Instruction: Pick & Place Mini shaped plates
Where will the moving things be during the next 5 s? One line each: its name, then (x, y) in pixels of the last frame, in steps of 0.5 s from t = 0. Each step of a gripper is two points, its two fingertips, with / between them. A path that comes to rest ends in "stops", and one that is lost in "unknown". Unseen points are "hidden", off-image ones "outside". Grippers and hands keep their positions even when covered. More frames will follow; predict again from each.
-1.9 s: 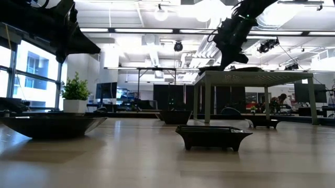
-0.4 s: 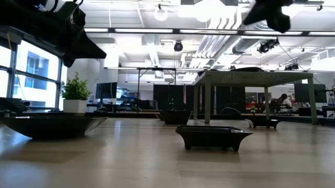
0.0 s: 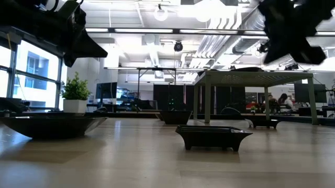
black footed rectangular dish: (263, 123) (263, 123) (263, 123) (258, 122) (241, 77) (237, 34) (241, 47) (244, 69) (245, 70) hidden hidden
robot's right gripper: (265, 65)/(265, 66) (271, 105)/(278, 109) (269, 123)/(277, 127) (265, 123)/(266, 123) (250, 87)/(251, 87) (239, 26)/(239, 27) (246, 53)/(246, 53) (250, 67)/(250, 67) (252, 70)/(252, 70) (251, 71)/(253, 71) (246, 61)/(246, 61)

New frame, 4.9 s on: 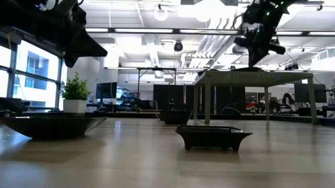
black oval dish: (54, 127) (54, 127) (54, 127) (54, 127) (54, 127) (64, 119) (127, 92) (182, 92) (209, 116) (210, 118) (210, 120)
robot's left gripper: (107, 54)/(107, 54) (105, 55)/(105, 55) (92, 80)/(92, 80) (81, 111)/(82, 105) (63, 124)/(63, 119) (67, 118)/(67, 118) (132, 80)/(132, 79) (183, 93)/(183, 93) (197, 108)/(197, 108) (197, 93)/(198, 92) (178, 72)/(178, 72)
robot's right gripper: (249, 67)/(250, 67) (226, 42)/(226, 42) (233, 22)/(233, 22) (233, 18)/(233, 18) (233, 16)/(233, 16) (233, 16)/(233, 16) (233, 16)/(233, 16) (233, 16)/(233, 16) (234, 17)/(234, 17) (234, 19)/(234, 19) (233, 20)/(233, 20)

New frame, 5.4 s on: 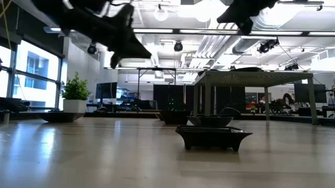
black oval dish: (210, 121) (210, 121) (210, 121) (209, 104) (208, 83) (207, 61) (222, 57) (240, 58) (247, 62) (246, 68) (246, 70)
robot's left gripper: (150, 57)/(150, 57) (132, 52)/(132, 52) (132, 52)/(132, 52) (131, 54)/(131, 54) (131, 54)/(131, 54) (131, 54)/(131, 54) (132, 53)/(132, 53) (132, 53)/(132, 53) (132, 53)/(132, 53) (131, 55)/(131, 55) (129, 59)/(129, 59)
robot's right gripper: (217, 22)/(217, 22) (222, 57)/(223, 61) (230, 101)/(238, 107) (227, 117)/(235, 123) (231, 121)/(231, 122) (222, 77)/(222, 78) (227, 29)/(227, 29) (239, 49)/(239, 49) (241, 58)/(241, 58) (237, 58)/(236, 58) (228, 41)/(228, 41)

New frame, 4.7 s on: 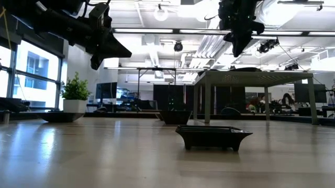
black square bowl: (176, 118) (176, 118) (176, 118) (176, 118) (176, 118) (174, 118) (169, 112) (178, 55) (205, 55) (210, 65) (210, 72)
robot's left gripper: (131, 55)/(131, 55) (128, 66)/(128, 66) (125, 79)/(126, 78) (130, 84)/(131, 82) (130, 78)/(130, 78) stops
robot's right gripper: (236, 57)/(235, 57) (218, 33)/(218, 33) (216, 20)/(216, 20) (200, 46)/(200, 46) (189, 88)/(196, 92) (185, 110)/(191, 113) (188, 109)/(188, 110) (191, 49)/(191, 49) (219, 51)/(219, 51) (221, 63)/(221, 64) (222, 54)/(225, 56)

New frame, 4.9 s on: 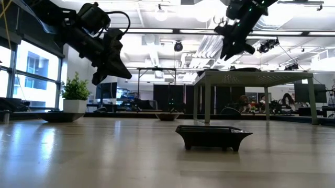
black footed rectangular dish: hidden hidden hidden hidden hidden hidden hidden hidden (282, 116) (276, 124) (276, 124)
robot's left gripper: (130, 78)/(130, 77) (130, 78)/(130, 78) (130, 78)/(130, 78) (128, 80)/(128, 80) (127, 82)/(127, 82) stops
robot's right gripper: (221, 59)/(224, 61) (243, 28)/(243, 29) outside outside outside outside outside outside (280, 115)/(281, 115) (282, 108)/(287, 111) (289, 115)/(282, 114)

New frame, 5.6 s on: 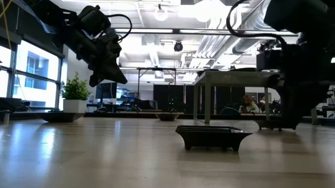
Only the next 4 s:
black footed rectangular dish: (275, 124) (274, 125) (273, 125) (272, 126) (258, 101) (244, 76) (246, 67) (246, 65) (243, 70)
robot's right gripper: (286, 128)/(285, 128) (249, 70)/(249, 70) (275, 103)/(271, 104) (263, 119)/(260, 121) (266, 124)/(265, 124) (241, 77)/(241, 78) (239, 40)/(239, 41) (248, 61)/(248, 61) (250, 66)/(250, 66)

